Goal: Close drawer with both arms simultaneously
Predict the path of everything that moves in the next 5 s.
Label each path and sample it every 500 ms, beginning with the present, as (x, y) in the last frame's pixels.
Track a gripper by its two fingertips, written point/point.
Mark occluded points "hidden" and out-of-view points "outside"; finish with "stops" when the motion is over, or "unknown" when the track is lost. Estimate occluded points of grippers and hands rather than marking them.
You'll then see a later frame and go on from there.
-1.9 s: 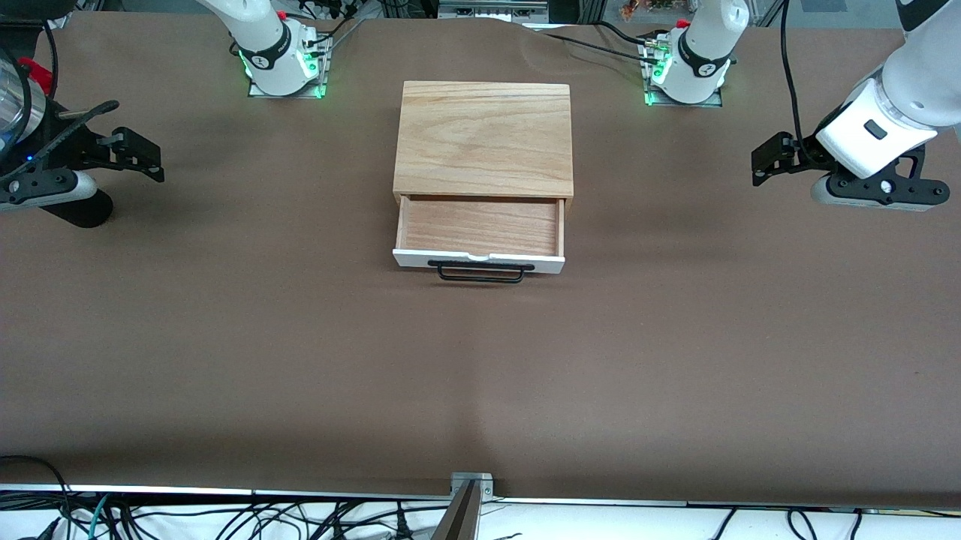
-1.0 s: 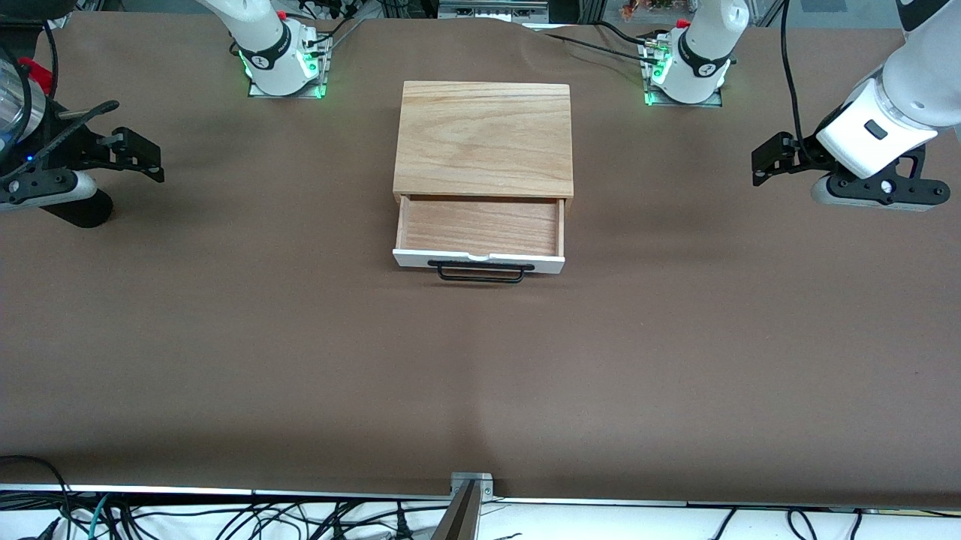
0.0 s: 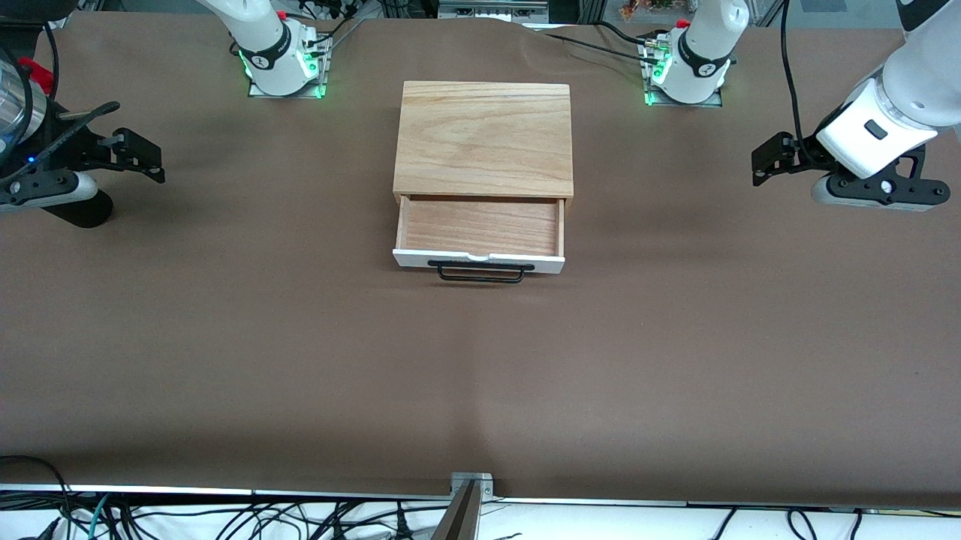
robot's left gripper: (755, 180)/(817, 185) (755, 180)/(817, 185) (755, 180)/(817, 185) (756, 180)/(817, 185) (757, 180)/(818, 185) (735, 191)/(792, 197) (659, 244)/(707, 254) (592, 302)/(635, 313) (551, 317)/(593, 327) (537, 312)/(578, 323) (530, 291)/(570, 303)
robot's right gripper: (98, 188)/(159, 178) (100, 190)/(162, 180) (104, 191)/(165, 181) (105, 191)/(166, 181) (138, 200)/(194, 187) (217, 213)/(265, 195) (301, 241)/(338, 225) (361, 266)/(394, 253) (389, 282)/(419, 270) (393, 283)/(423, 271) (397, 275)/(426, 263)

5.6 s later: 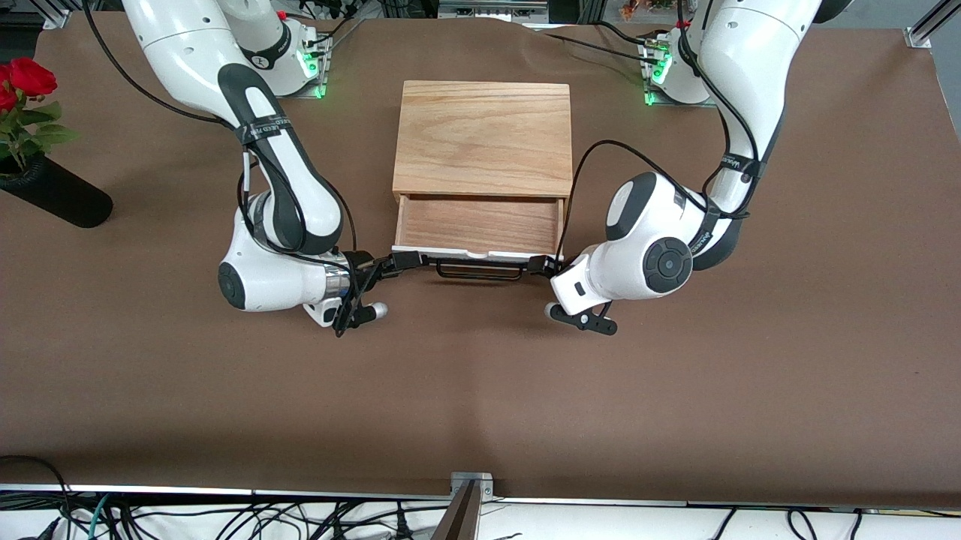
white-fronted wooden drawer: (480, 219) (480, 209) (480, 194) (481, 178) (482, 171) stops
robot's left gripper: (533, 270)/(572, 283) (537, 258)/(575, 270) (534, 239)/(573, 249) (532, 219)/(572, 229) (535, 209)/(574, 219) (536, 205)/(576, 215) (537, 216)/(577, 226) (563, 250)/(607, 258) (640, 271)/(692, 279) (737, 218)/(799, 228) (757, 198)/(817, 208)
robot's right gripper: (397, 272)/(425, 261) (398, 260)/(426, 250) (401, 242)/(428, 234) (404, 222)/(431, 215) (404, 213)/(430, 207) (390, 221)/(417, 211) (347, 256)/(376, 241) (251, 271)/(292, 250) (166, 268)/(216, 248) (111, 241)/(168, 227) (104, 220)/(160, 208)

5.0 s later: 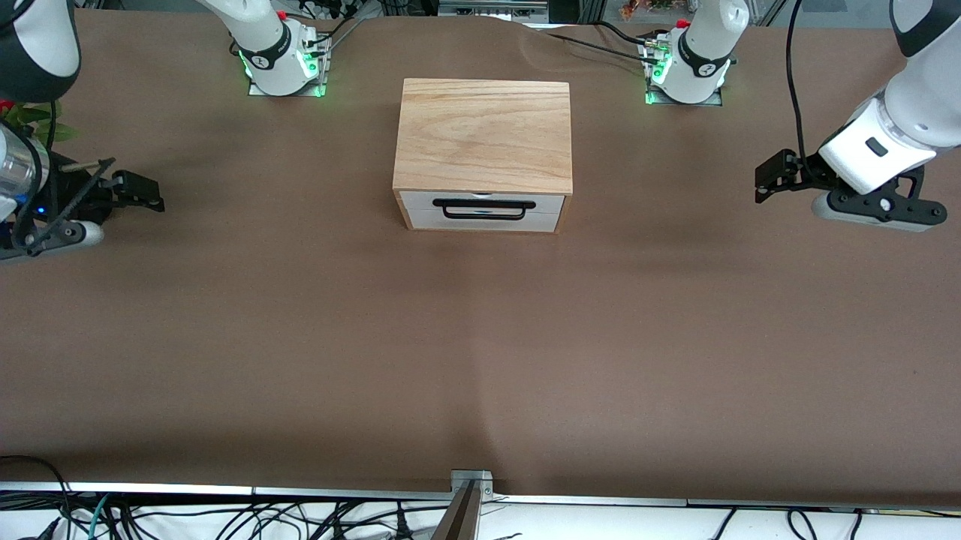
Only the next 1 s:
robot's right gripper: (103, 217)/(159, 205) (113, 203)/(171, 191) (122, 206)/(180, 194)

